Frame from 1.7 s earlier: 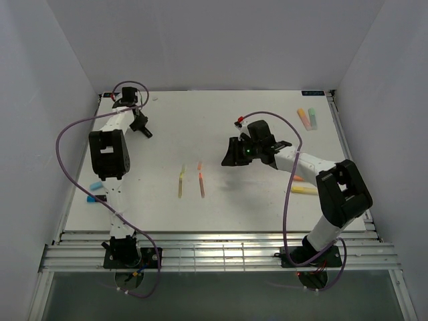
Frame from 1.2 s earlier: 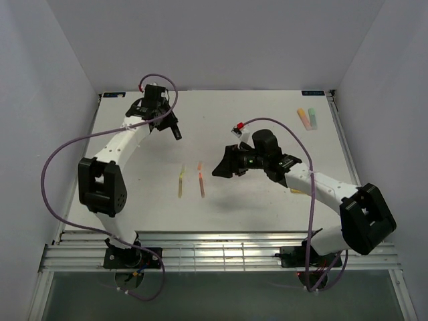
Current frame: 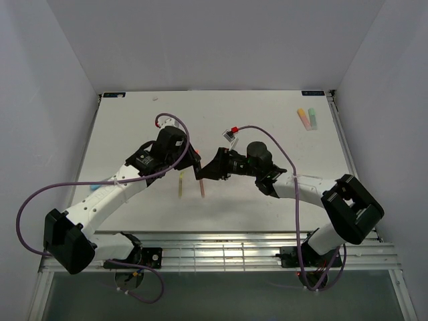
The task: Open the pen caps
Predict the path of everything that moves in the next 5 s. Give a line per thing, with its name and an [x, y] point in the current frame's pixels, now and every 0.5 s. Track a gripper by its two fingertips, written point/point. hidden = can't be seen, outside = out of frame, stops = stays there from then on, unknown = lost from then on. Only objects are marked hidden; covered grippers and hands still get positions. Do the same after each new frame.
black highlighter with orange tip: [197, 169] [198, 172] [199, 175] [200, 176] [211, 185] [223, 189] [222, 189] [219, 187] [216, 182] stops
bright orange cap: [196, 154] [196, 158] [197, 162] [197, 162] [209, 148] [212, 155] [216, 159] stops
robot's left gripper: [194, 159]/[199, 157] [195, 160]/[201, 158] [191, 161]/[201, 157] [196, 160]/[201, 158] [204, 149]/[210, 147] [214, 152]/[219, 152] [216, 155]/[221, 156] [213, 159]/[218, 159] [213, 159]/[218, 160] [211, 159]/[220, 159] [206, 156]/[218, 156]
robot's right gripper: [196, 173]/[200, 173] [196, 173]/[196, 173] [196, 180]/[197, 180] [196, 181]/[197, 181] [204, 196]/[205, 195] [224, 191]/[225, 191] [220, 194]/[221, 194] [216, 192]/[218, 192] [214, 185]/[217, 186] [212, 184]/[217, 185] [215, 179]/[224, 180]

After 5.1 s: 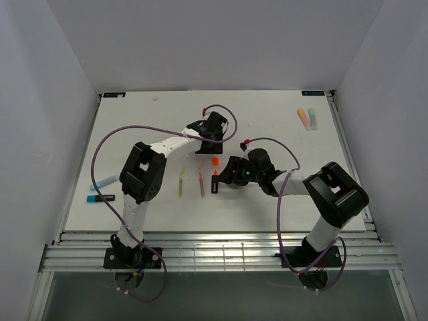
light blue highlighter: [105, 182] [105, 182] [105, 182] [105, 182] [105, 182] [105, 182] [121, 163] [144, 135] [176, 137] [196, 153] [196, 155]
light blue cap: [94, 186] hidden [94, 186] hidden hidden hidden hidden hidden [170, 126] [192, 142] [191, 144]
robot's left gripper: [203, 151]/[216, 152] [129, 130]/[145, 115] [109, 171]/[115, 151] [102, 187]/[104, 169] [104, 190]/[106, 174] [104, 187]/[106, 171] [106, 178]/[106, 175] [128, 142]/[128, 141] [188, 135]/[189, 134] [197, 153]/[200, 152] [189, 154]/[198, 148]
robot's right gripper: [217, 178]/[226, 179] [225, 171]/[235, 170] [228, 177]/[239, 175] [230, 178]/[241, 177] [231, 180]/[242, 178] [230, 181]/[241, 179] [230, 179]/[241, 177] [230, 175]/[240, 174] [201, 167]/[211, 164] [192, 162]/[201, 159] [195, 162]/[196, 161]

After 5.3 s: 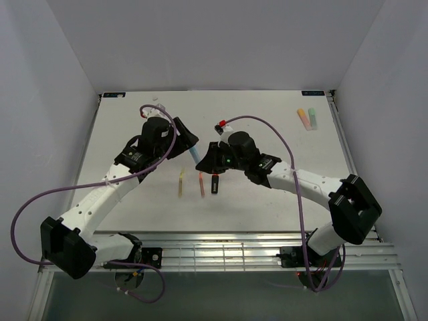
light blue highlighter: [197, 158] [197, 159] [196, 160] [191, 160] [182, 171] [186, 189] [205, 174] [230, 176] [238, 183] [240, 187] [238, 187]
light blue cap: [192, 147] [192, 148] [191, 149] [186, 149] [171, 146] [160, 141] [172, 149] [205, 152] [224, 158] stops
robot's left gripper: [183, 146]/[197, 138] [186, 147]/[196, 142] [192, 146]/[196, 143] [182, 148]/[185, 145] [173, 152]/[176, 148] [152, 133]/[155, 130] [163, 150]/[167, 148] [206, 152]/[210, 151] [227, 157]/[231, 157] [225, 159]/[229, 159] [222, 161]/[226, 161]
robot's right gripper: [197, 166]/[198, 166] [197, 166]/[198, 166] [197, 166]/[198, 166] [189, 167]/[192, 167] [182, 170]/[185, 169] [182, 194]/[183, 193] [197, 178]/[199, 178] [233, 185]/[235, 185] [237, 189]/[239, 189] stops

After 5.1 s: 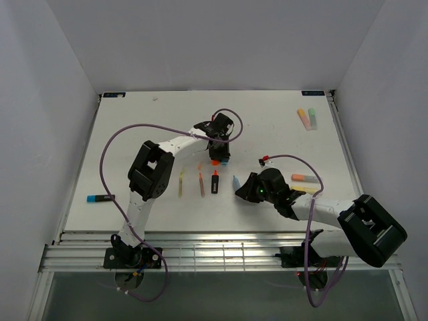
light blue highlighter: [237, 187] [236, 187] [233, 186] [227, 183] [223, 183] stops
robot's left gripper: [222, 161]/[227, 161] [220, 161]/[228, 160] [223, 156]/[233, 155] [220, 151]/[231, 151] [203, 145]/[214, 143] [149, 159]/[164, 149] [115, 190]/[125, 173] [98, 203]/[103, 186] [98, 205]/[104, 189] [100, 207]/[105, 193] [102, 202]/[105, 193]
robot's right gripper: [236, 192]/[238, 192] [235, 193]/[237, 193] [232, 192]/[234, 192] [227, 188]/[228, 189] [221, 185]/[226, 186] [223, 182]/[232, 184] [234, 175]/[244, 175] stops

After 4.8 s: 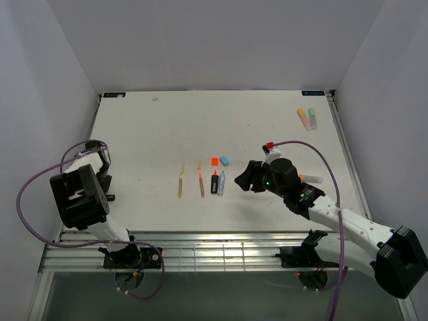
black highlighter with blue tip: [102, 198] [103, 196] [128, 162] [181, 168] [203, 175] [206, 176] [208, 176] [207, 178] [207, 180] [206, 182] [205, 185]
bright blue cap: hidden hidden hidden [195, 161] hidden hidden hidden hidden [203, 168] hidden hidden
robot's left gripper: [102, 203]/[105, 193] [103, 199]/[105, 194] [119, 169]/[121, 164] [189, 166]/[194, 162] [201, 178]/[206, 175] [202, 178]/[207, 175] [204, 178]/[209, 175] [199, 178]/[206, 174] [186, 174]/[205, 164] [191, 175]/[204, 169] [194, 175]/[205, 170]
robot's right gripper: [235, 179]/[245, 178] [238, 176]/[248, 175] [237, 182]/[246, 182] [216, 191]/[225, 189] [208, 182]/[216, 181] [206, 180]/[212, 179] [203, 182]/[207, 182] [200, 183]/[202, 183] [204, 188]/[206, 188] [203, 191]/[205, 191] [202, 192]/[204, 191]

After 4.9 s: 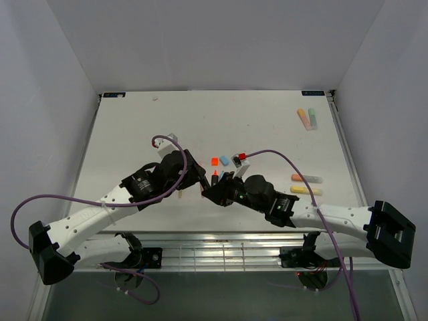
black highlighter with blue tip: [205, 185] [203, 185] [203, 183] [207, 180] [222, 184] [238, 187] [249, 191] [256, 195] stops
bright blue cap: hidden hidden hidden [201, 167] [203, 155] [205, 144] [214, 143] [230, 153] [234, 157] [232, 159] [232, 160]
robot's left gripper: [194, 175]/[204, 170] [192, 175]/[205, 169] [197, 171]/[203, 168] [201, 167]/[206, 164] [191, 150]/[196, 147] [193, 129]/[198, 127] [220, 147]/[225, 146] [232, 151]/[237, 150] [232, 158]/[237, 157] [230, 162]/[235, 160] [229, 162]/[236, 160]
robot's right gripper: [203, 192]/[204, 191] [200, 193]/[202, 193] [200, 192]/[201, 192] [205, 188]/[207, 187] [210, 200]/[212, 199] [222, 197]/[224, 197] [252, 203]/[254, 204] stops

